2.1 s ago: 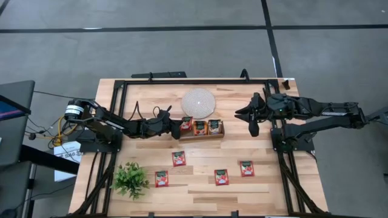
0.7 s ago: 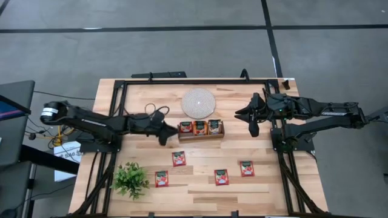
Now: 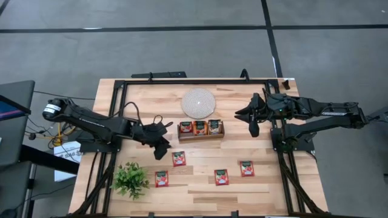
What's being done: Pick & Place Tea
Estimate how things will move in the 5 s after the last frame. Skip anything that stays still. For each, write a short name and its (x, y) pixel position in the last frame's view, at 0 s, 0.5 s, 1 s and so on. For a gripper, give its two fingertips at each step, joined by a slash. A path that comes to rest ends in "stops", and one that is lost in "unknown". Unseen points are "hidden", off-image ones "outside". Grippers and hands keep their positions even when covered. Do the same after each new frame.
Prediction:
red tea bag: (179, 159) (179, 159) (179, 159) (179, 159) (178, 158) (178, 158) (178, 157) (178, 157) (177, 155) (175, 152) (178, 139)
robot's left gripper: (170, 143)/(171, 146) (175, 148)/(175, 151) (175, 152)/(176, 156) (174, 150)/(175, 154) (172, 152)/(173, 156) (171, 152)/(172, 155) (174, 150)/(175, 154) (172, 152)/(173, 156) (172, 153)/(172, 153) (171, 150)/(171, 150) (174, 142)/(174, 142)

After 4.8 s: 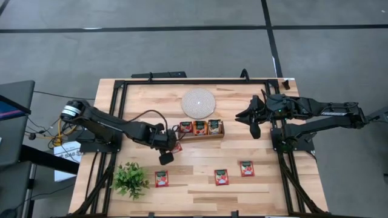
red tea bag: (174, 147) (185, 128) stops
robot's left gripper: (171, 147)/(171, 147) (179, 130)/(179, 130) (183, 127)/(183, 127) (182, 126)/(182, 126) (183, 126)/(183, 126) (184, 126)/(184, 128) (183, 120)/(183, 124) (169, 147)/(170, 151) (160, 164)/(160, 168) (163, 167)/(163, 171) (163, 168)/(163, 172)

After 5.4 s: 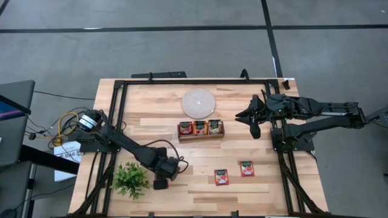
robot's left gripper: (165, 169)/(165, 173) (164, 171)/(164, 175) (161, 170)/(162, 174) (166, 165)/(166, 170) (169, 159)/(170, 164) (170, 161)/(170, 165) (170, 162)/(170, 166) (171, 163)/(171, 163) (170, 154)/(170, 154) (182, 133)/(182, 133) (187, 126)/(187, 126)

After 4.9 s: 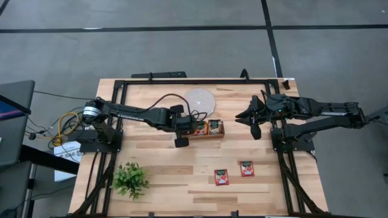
robot's left gripper: (186, 126)/(186, 126) (186, 126)/(186, 126) (187, 127)/(187, 127) (187, 127)/(187, 127) (187, 124)/(187, 127) (181, 120)/(181, 123) (185, 135)/(186, 138) (186, 142)/(186, 145) stops
robot's right gripper: (235, 121)/(235, 118) (235, 121)/(235, 118) (235, 121)/(235, 118) (235, 121)/(235, 118) (235, 121)/(235, 118) (237, 129)/(237, 126) (249, 157)/(249, 154) (252, 165)/(252, 162) (255, 162)/(255, 158) (253, 165)/(252, 160) (251, 165)/(250, 159)

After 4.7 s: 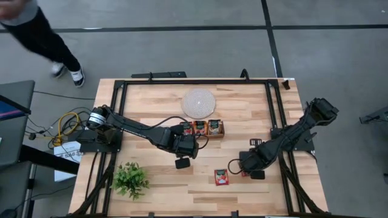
red tea bag: (247, 168) (247, 168) (247, 168) (247, 167) (243, 164) (238, 161) (234, 158) (224, 149) (215, 142) stops
robot's left gripper: (185, 145)/(186, 149) (185, 144)/(186, 147) (185, 143)/(186, 147) (185, 143)/(186, 147) (185, 143)/(186, 147) (186, 143)/(186, 147) (194, 141)/(194, 145) (209, 139)/(209, 143) (211, 136)/(212, 140) stops
robot's right gripper: (253, 163)/(253, 158) (250, 164)/(250, 159) (251, 163)/(251, 158) (252, 163)/(252, 160) (252, 159)/(252, 159) (250, 158)/(250, 158) (242, 155)/(242, 155) (227, 146)/(227, 146) (223, 144)/(223, 144) stops

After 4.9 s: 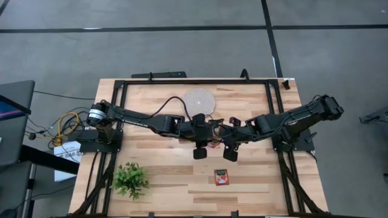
red tea bag: (213, 141) (212, 142) (208, 138) (193, 129) (190, 128) (187, 128) stops
robot's left gripper: (213, 136)/(213, 140) (213, 138)/(213, 138) (209, 136)/(209, 136) (194, 124)/(194, 124) (187, 121)/(187, 121) (186, 121)/(186, 121) (186, 121)/(186, 121) (186, 121)/(186, 121) (184, 120)/(186, 122) (179, 116)/(181, 119) (173, 119)/(175, 122)
robot's right gripper: (220, 142)/(220, 142) (220, 142)/(220, 142) (223, 144)/(223, 141) (239, 135)/(240, 132) (242, 134)/(243, 131) (241, 134)/(242, 131) (241, 134)/(242, 131) (240, 134)/(241, 131) (240, 134)/(241, 131) (232, 152)/(233, 149) (226, 169)/(226, 166)

